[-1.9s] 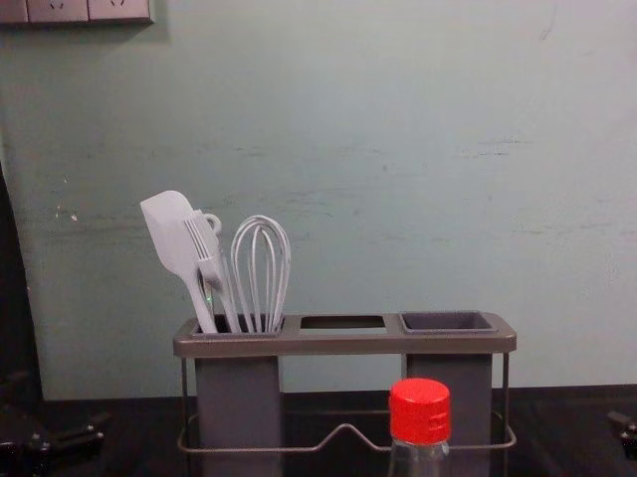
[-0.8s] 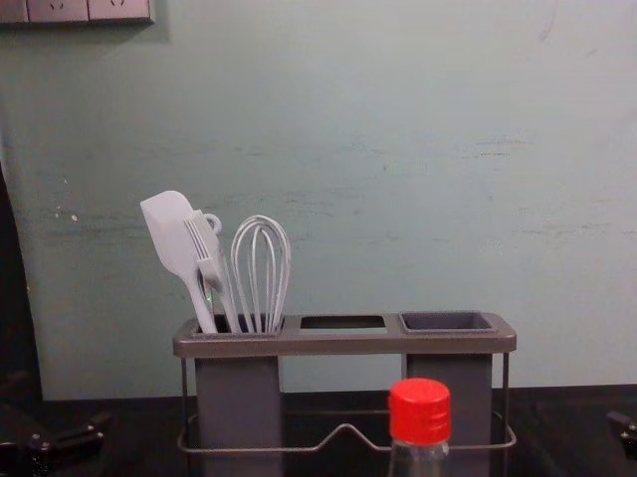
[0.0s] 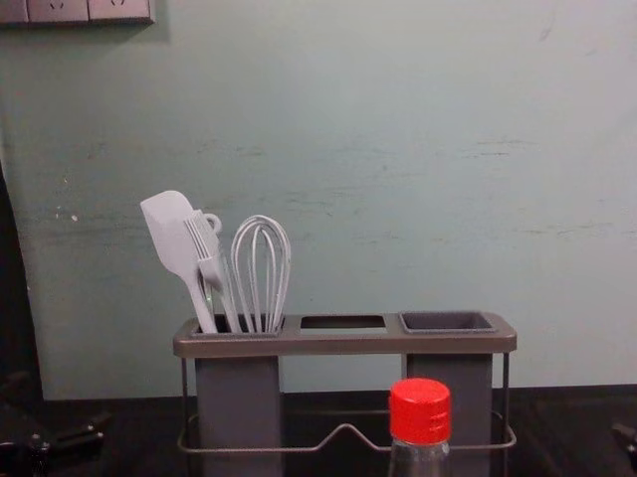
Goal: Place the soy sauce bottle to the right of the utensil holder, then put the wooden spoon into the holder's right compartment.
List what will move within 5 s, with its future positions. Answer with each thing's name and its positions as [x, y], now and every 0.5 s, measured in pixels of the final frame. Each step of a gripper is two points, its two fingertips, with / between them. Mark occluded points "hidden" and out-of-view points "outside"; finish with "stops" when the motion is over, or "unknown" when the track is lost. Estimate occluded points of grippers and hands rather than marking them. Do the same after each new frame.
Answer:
soy sauce bottle with red cap: [419, 442] [419, 442] [419, 442] [419, 442] [419, 442] [419, 442] [419, 442] [424, 426] [498, 411] [599, 407] [610, 403]
robot's right gripper: [622, 435]/outside outside outside outside/[601, 431] [404, 454]/[495, 406] [346, 432]/[436, 382] [358, 425]/[412, 394] [375, 395]/[411, 375] [431, 341]/[467, 324] [581, 339]/[613, 326] [602, 324]/[630, 314]

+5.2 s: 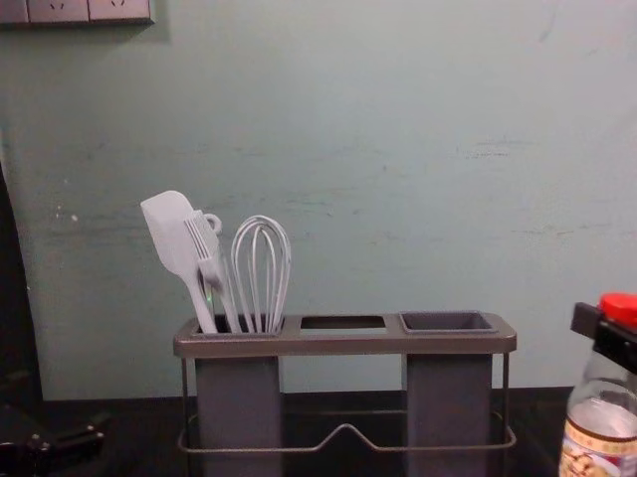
soy sauce bottle with red cap: [605, 400] [576, 393] [569, 394] [564, 400] [552, 403] stops
robot's right gripper: [581, 318]/[608, 309] [552, 310]/[578, 303] [548, 310]/[574, 305] [546, 317]/[572, 311] [540, 304]/[588, 295] [558, 275]/[630, 258] [500, 401]/[576, 363] outside/[548, 456] outside/[550, 455] outside outside

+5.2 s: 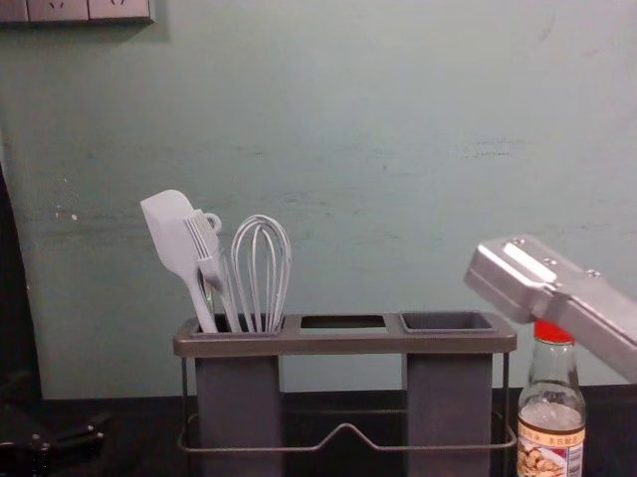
wooden spoon: hidden hidden hidden hidden hidden hidden hidden [492, 472] [587, 402] [597, 336] [602, 308]
robot's right gripper: outside outside outside outside outside outside outside outside [509, 400]/[583, 346] [522, 254]/[612, 198] [515, 268]/[604, 211]

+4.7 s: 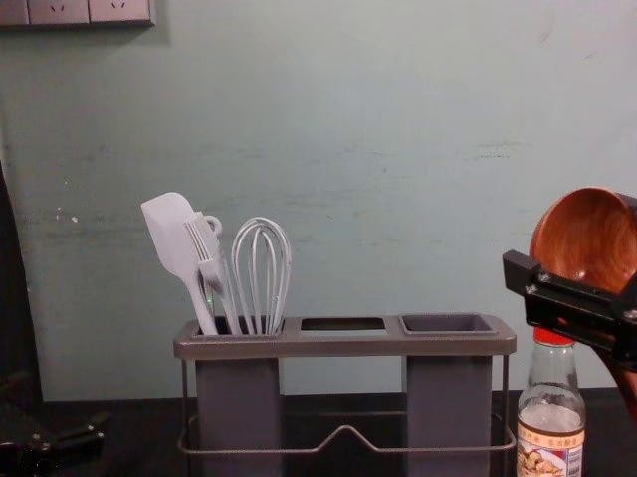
wooden spoon: [601, 310] [602, 307] [600, 275] [519, 168] [478, 116] [469, 121] [458, 176] [450, 239] [445, 276] [447, 300] [448, 315]
robot's right gripper: [514, 270]/[603, 213] [515, 266]/[604, 209] [510, 221]/[600, 165] [428, 76]/[507, 27] [407, 29]/outside [420, 33]/[499, 3] [407, 96]/[482, 65] [397, 162]/[469, 129] [393, 203]/[464, 168] [390, 221]/[464, 183] [409, 136]/[501, 99]

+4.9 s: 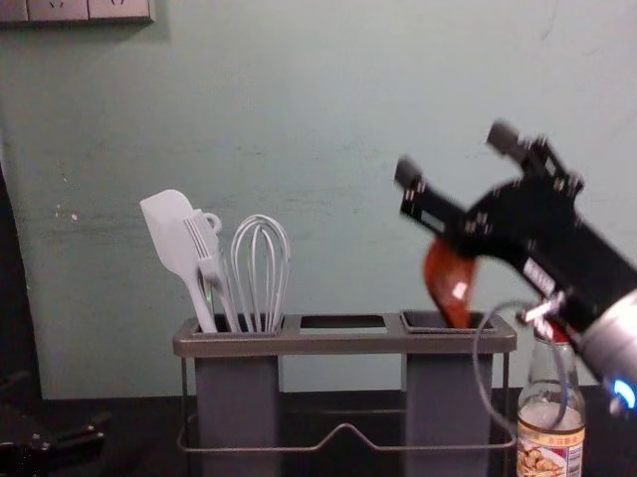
wooden spoon: [457, 315] [412, 317] stops
robot's right gripper: [401, 177]/[489, 139] outside [552, 2]/outside [635, 178]/outside outside outside [632, 375]/outside stops

